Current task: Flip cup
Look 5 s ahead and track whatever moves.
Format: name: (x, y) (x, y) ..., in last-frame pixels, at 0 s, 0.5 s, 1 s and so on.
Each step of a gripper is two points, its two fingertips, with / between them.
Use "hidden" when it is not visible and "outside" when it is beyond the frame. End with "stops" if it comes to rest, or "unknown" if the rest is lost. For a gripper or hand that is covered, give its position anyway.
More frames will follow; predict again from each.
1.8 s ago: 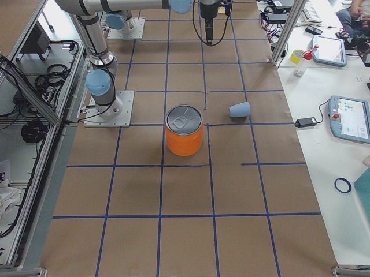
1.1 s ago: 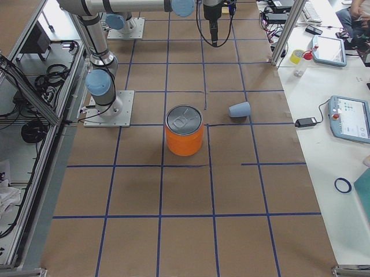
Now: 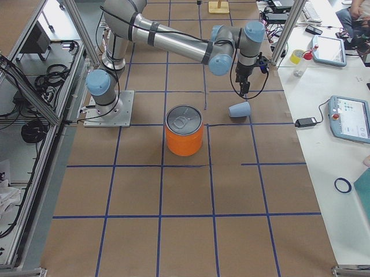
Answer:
light blue cup: (240, 110) (240, 110) (240, 110) (240, 110) (240, 110) (240, 110) (239, 107) (238, 104) (236, 98) (228, 79) (220, 62)
robot's right gripper: (238, 85)/(243, 98) (237, 95)/(244, 107) (239, 101)/(245, 113) (240, 103)/(246, 115) (240, 106)/(246, 117) (239, 107)/(246, 118) (241, 110)/(244, 117) (242, 111)/(244, 116) (238, 100)/(241, 104) (231, 79)/(234, 83) (222, 62)/(225, 65)

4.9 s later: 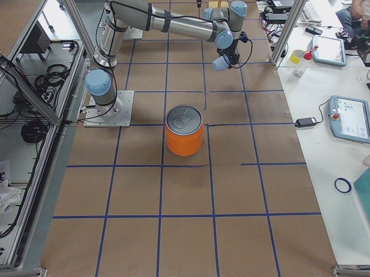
light blue cup: (221, 63) (219, 57) (217, 51) (214, 47) (211, 46) (208, 48) stops
robot's right gripper: (222, 65)/(226, 68) (216, 55)/(220, 57) (215, 50)/(220, 51) (211, 47)/(216, 47) (207, 46)/(211, 46) (205, 49)/(210, 49) (204, 51)/(208, 52) (202, 50)/(209, 50) (201, 50)/(210, 50) (203, 47)/(211, 48) (207, 35)/(218, 36)

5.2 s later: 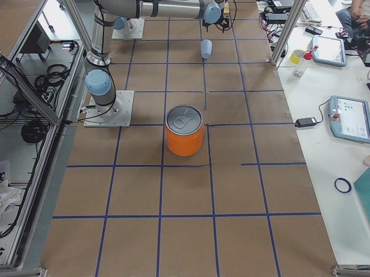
robot's left gripper: outside/(195, 4) outside/(195, 5) outside/(195, 5) outside/(196, 6) (200, 1)/(200, 8) (205, 13)/(204, 16) (206, 29)/(205, 30) (207, 38)/(206, 38) (204, 43)/(204, 41) stops
robot's right gripper: (208, 33)/(220, 33) (212, 29)/(226, 35) (211, 29)/(222, 38) (212, 30)/(216, 40) (213, 29)/(214, 40) (212, 30)/(212, 41) (212, 29)/(212, 40) (211, 29)/(211, 40) (207, 28)/(208, 39) stops

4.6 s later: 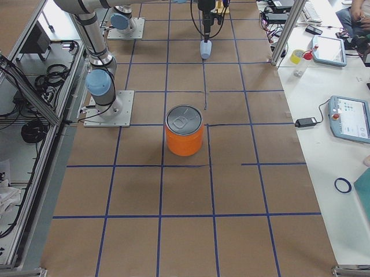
light blue cup: (206, 49) (206, 48) (206, 47) (211, 31) (216, 16) (217, 18) (218, 21) (218, 23) stops
robot's left gripper: (205, 45)/(205, 42) (206, 43)/(206, 43) (208, 39)/(208, 39) (213, 22)/(213, 22) (215, 13)/(215, 13) (217, 14)/(217, 15) (216, 19)/(216, 19) (217, 22)/(217, 23) (217, 24)/(217, 24) (220, 13)/(219, 19) outside/(212, 0)

